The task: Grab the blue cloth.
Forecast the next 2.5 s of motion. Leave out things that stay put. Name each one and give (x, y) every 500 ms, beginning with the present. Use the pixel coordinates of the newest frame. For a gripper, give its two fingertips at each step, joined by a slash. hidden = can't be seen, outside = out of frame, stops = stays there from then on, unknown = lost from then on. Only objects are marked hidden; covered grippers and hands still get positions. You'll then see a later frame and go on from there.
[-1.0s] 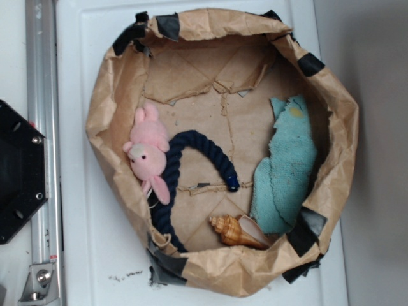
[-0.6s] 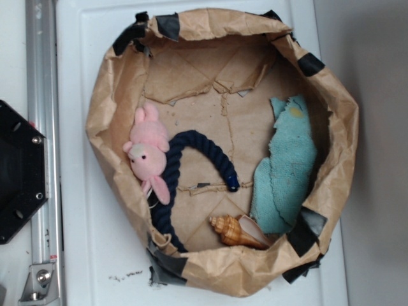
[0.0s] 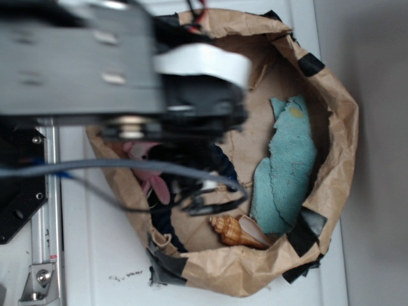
blue cloth: (284, 169) (284, 169) (284, 168) (284, 167) (281, 165) (278, 164)
robot's right gripper: (191, 95)/(201, 173) (252, 113)/(252, 178) (286, 123)/(284, 184) (303, 111)/(302, 166) (299, 122)/(299, 156) (286, 138)/(285, 156)

